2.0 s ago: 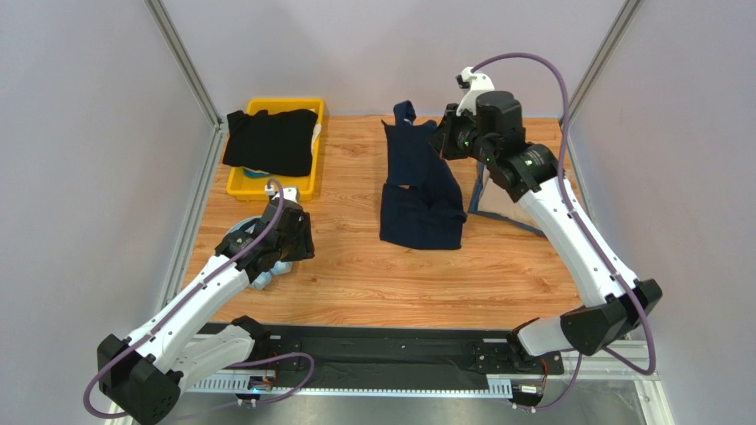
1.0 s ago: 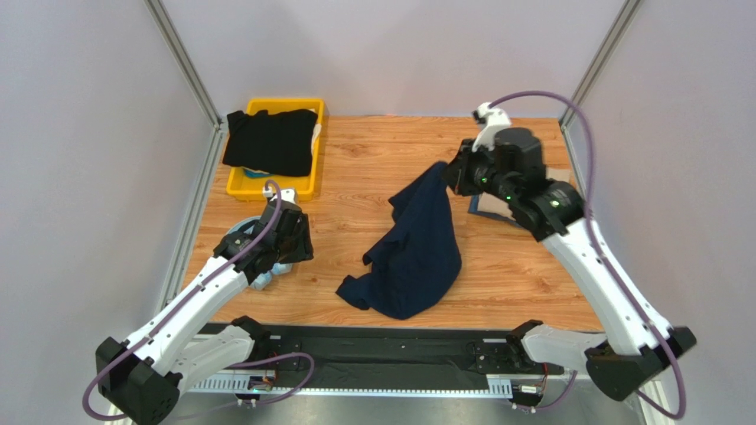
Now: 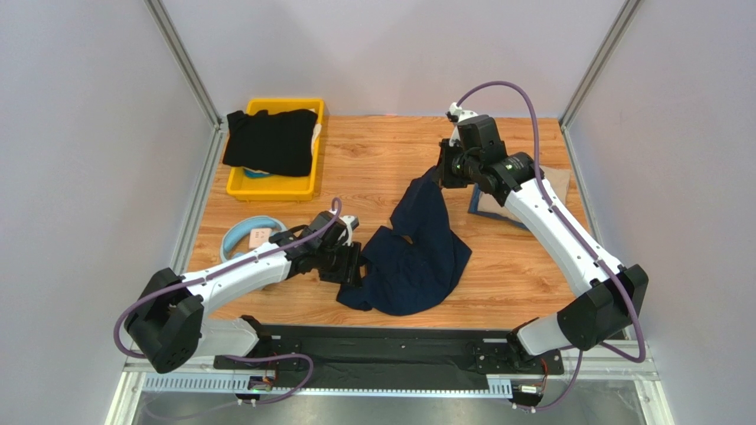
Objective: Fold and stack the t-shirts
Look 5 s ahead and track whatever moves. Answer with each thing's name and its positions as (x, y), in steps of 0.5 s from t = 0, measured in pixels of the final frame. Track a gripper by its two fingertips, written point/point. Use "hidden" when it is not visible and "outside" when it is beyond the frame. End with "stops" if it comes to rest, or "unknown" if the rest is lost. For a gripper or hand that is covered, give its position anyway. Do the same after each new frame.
navy blue t-shirt: (411, 254) (412, 255) (411, 241) (395, 181) (386, 161) (398, 209) (401, 218) stops
robot's left gripper: (347, 281)/(361, 284) (360, 291)/(360, 291) (335, 240)/(335, 240) (290, 170)/(290, 170) (296, 133)/(296, 133) (307, 224)/(307, 224) (312, 239)/(312, 239) (302, 235)/(312, 234) (303, 238)/(313, 238) (304, 242)/(314, 242) (305, 246)/(314, 246)
robot's right gripper: (435, 178)/(435, 178) (440, 182)/(440, 182) (459, 178)/(459, 178) (484, 121)/(484, 121) (483, 118)/(483, 118) (476, 223)/(476, 223) (475, 257)/(480, 260) (494, 199)/(514, 211) (468, 160)/(486, 167) (460, 138)/(477, 145) (459, 154)/(477, 159)

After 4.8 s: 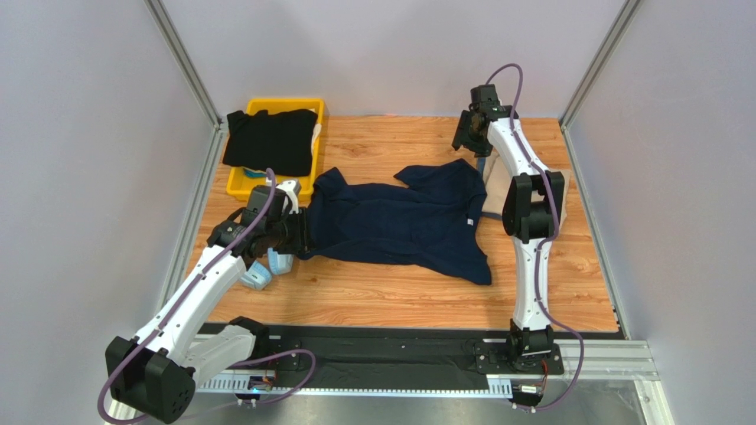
navy blue t-shirt: (403, 222) (403, 222) (404, 221) (398, 225) (393, 230) stops
robot's right gripper: (459, 149)/(477, 155) (466, 167)/(471, 168) (471, 170)/(471, 170) (464, 178)/(464, 178) (458, 270)/(458, 270) (446, 233)/(467, 235) (466, 228)/(487, 231) (463, 234)/(481, 236) (463, 233)/(477, 235) (466, 232)/(470, 233) (465, 231)/(471, 232)

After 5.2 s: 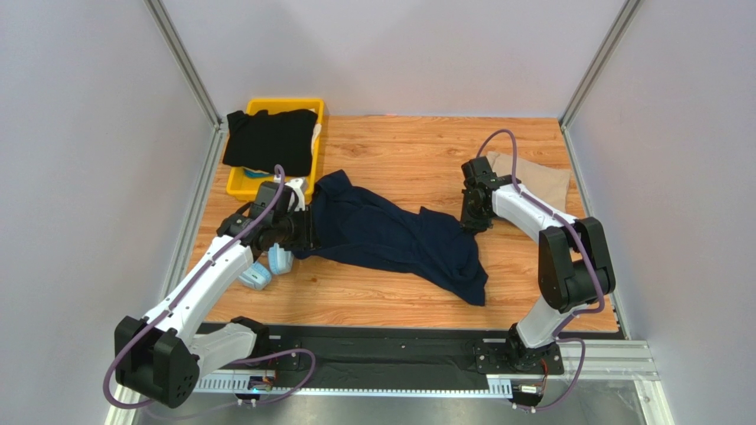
robot's left gripper: (311, 244)/(320, 244) (314, 246)/(324, 245) (316, 246)/(328, 246) (316, 245)/(328, 245) (316, 244)/(328, 244) (317, 243)/(329, 244) (314, 241)/(329, 241) (317, 200)/(334, 200) (324, 189)/(340, 189) stops
robot's right gripper: (466, 231)/(470, 231) (469, 224)/(469, 224) (470, 220)/(472, 220) (472, 221)/(481, 223) (476, 230)/(484, 231) (477, 231)/(477, 231) (477, 221)/(477, 221) (485, 210)/(485, 210) stops

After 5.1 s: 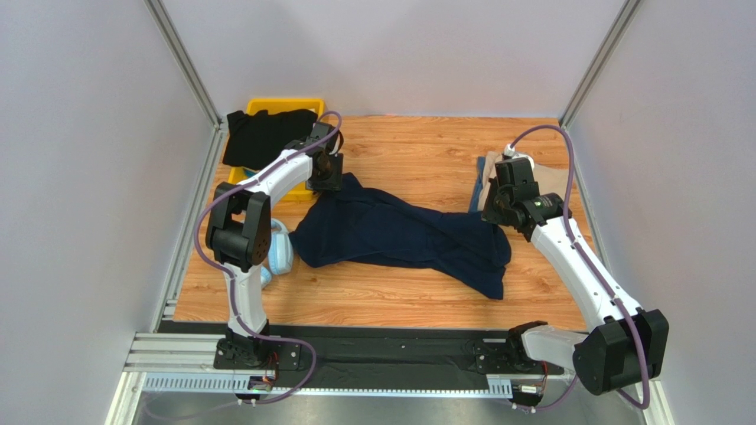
navy blue t-shirt: (399, 234) (399, 234) (399, 234) (399, 234) (399, 234) (399, 233) (397, 229) (410, 225) (419, 248) (425, 278) (436, 289)
robot's left gripper: (320, 190)/(335, 190) (317, 196)/(332, 194) (321, 195)/(335, 190) (325, 197)/(339, 192) (329, 189)/(336, 186) (328, 188)/(328, 188) (311, 165)/(311, 165) (283, 170)/(283, 170) (255, 193)/(255, 193) (225, 199)/(225, 199) (290, 196)/(290, 196)
robot's right gripper: (488, 214)/(488, 214) (489, 216)/(489, 216) (488, 217)/(488, 217) (487, 217)/(487, 217) (487, 216)/(487, 216) (488, 217)/(488, 217) (507, 195)/(507, 195) (544, 163)/(544, 163) (587, 184)/(587, 184) (670, 227)/(670, 227) (589, 147)/(589, 147)

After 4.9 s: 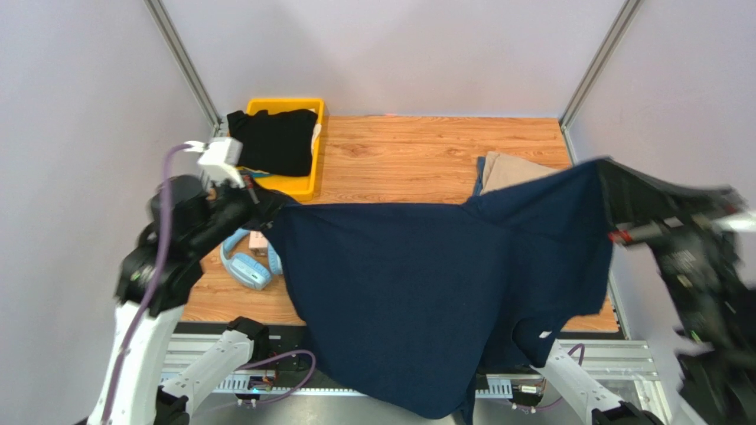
navy blue t-shirt: (439, 289) (408, 284) (403, 278) stops
yellow plastic bin: (278, 149) (278, 149) (278, 149) (278, 149) (278, 149) (278, 149) (278, 149) (278, 149) (277, 149) (272, 150) (261, 153)
black t-shirt: (270, 141) (270, 141) (270, 141) (270, 141) (270, 141) (270, 141) (270, 141) (270, 141) (270, 141) (264, 142) (253, 144)
robot's left gripper: (286, 194)/(286, 194) (310, 208)/(310, 208) (324, 190)/(324, 190) (326, 186)/(326, 186) (322, 197)/(329, 198) (306, 195)/(316, 195) (290, 185)/(300, 184) (309, 168)/(311, 167) (324, 182)/(324, 182) (315, 168)/(315, 168) (306, 179)/(306, 179)
robot's right gripper: (604, 155)/(604, 155) (503, 172)/(503, 172) (505, 164)/(505, 164) (503, 155)/(503, 155) (495, 164)/(495, 164) (490, 168)/(490, 168) (487, 173)/(492, 175) (484, 193)/(490, 195) (480, 200)/(485, 203) (474, 203)/(488, 209) (475, 203)/(488, 209)

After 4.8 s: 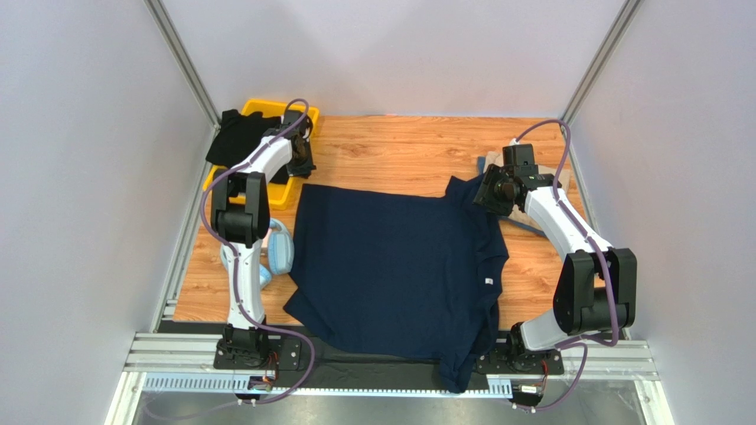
robot's left gripper: (306, 176)/(306, 176) (307, 184)/(314, 182) (304, 174)/(311, 172) (304, 186)/(314, 183) (304, 186)/(314, 183) (305, 190)/(313, 187) (308, 192)/(317, 190) (311, 191)/(318, 190) (312, 192)/(325, 189) (313, 193)/(325, 191) (319, 194)/(319, 194)
robot's right gripper: (475, 203)/(488, 209) (478, 195)/(492, 202) (479, 193)/(495, 200) (476, 179)/(500, 190) (474, 170)/(498, 181) (476, 170)/(492, 177) (481, 175)/(481, 175) (481, 186)/(481, 186) (485, 185)/(485, 185) (490, 186)/(490, 186) (492, 185)/(492, 185)

